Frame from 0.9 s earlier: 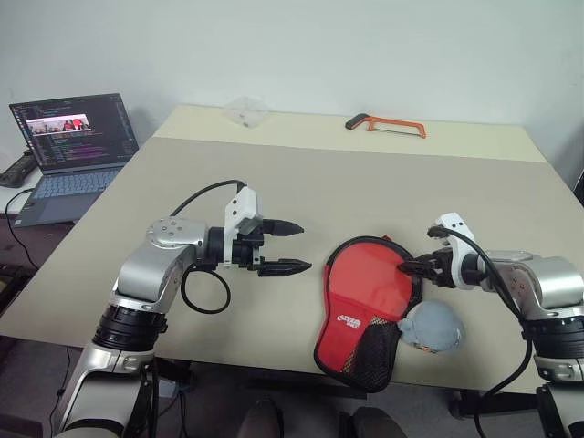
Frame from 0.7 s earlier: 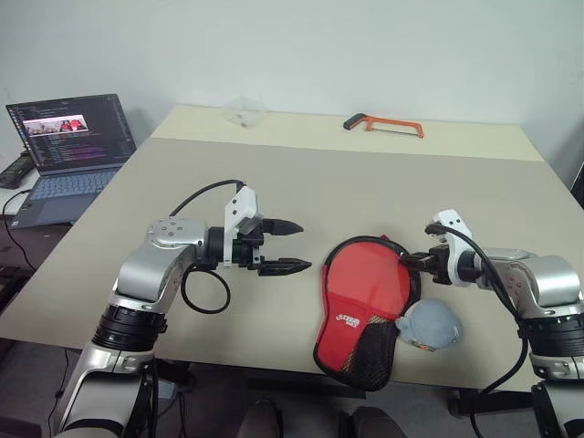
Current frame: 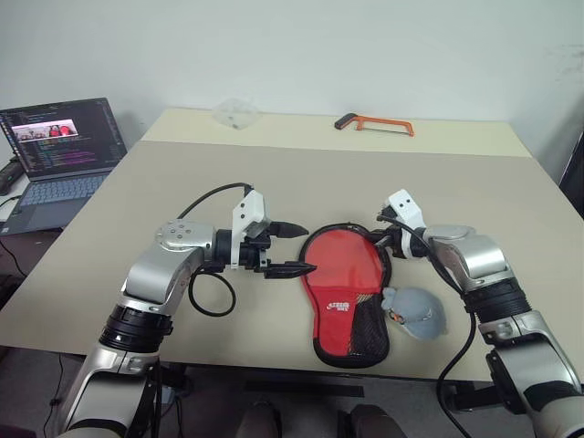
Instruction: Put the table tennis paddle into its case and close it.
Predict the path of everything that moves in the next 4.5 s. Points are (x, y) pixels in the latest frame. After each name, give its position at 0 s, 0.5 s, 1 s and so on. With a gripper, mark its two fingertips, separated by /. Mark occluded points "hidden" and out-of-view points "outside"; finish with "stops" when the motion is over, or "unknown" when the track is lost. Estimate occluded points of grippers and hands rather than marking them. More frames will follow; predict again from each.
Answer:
red and black paddle case: (348, 292) (349, 293) (353, 295) (355, 295) (357, 295) (362, 297) (365, 298) (367, 301) (358, 299) (357, 297)
red table tennis paddle: (345, 276) (347, 277) (351, 279) (353, 279) (355, 280) (361, 282) (364, 283) (366, 287) (356, 283) (356, 281)
blue-grey plush keychain: (415, 312) (418, 316) (422, 318) (428, 315) (433, 322) (440, 355) (439, 420) hidden (443, 360) (456, 367)
left gripper: (309, 233)/(318, 267) (324, 227)/(335, 259) (364, 240)/(376, 273) (368, 243)/(380, 276) (371, 245)/(383, 277) (375, 245)/(388, 277) (374, 244)/(387, 273) (375, 245)/(388, 273) (337, 242)/(346, 276) (224, 215)/(232, 249)
right gripper: (367, 235)/(374, 245) (373, 224)/(359, 236) (416, 256)/(401, 282) (420, 283)/(408, 312) (424, 310)/(418, 332) (433, 344)/(430, 363) (432, 410)/(433, 424) (433, 435)/(434, 436) (433, 341)/(435, 374) (472, 286)/(476, 332)

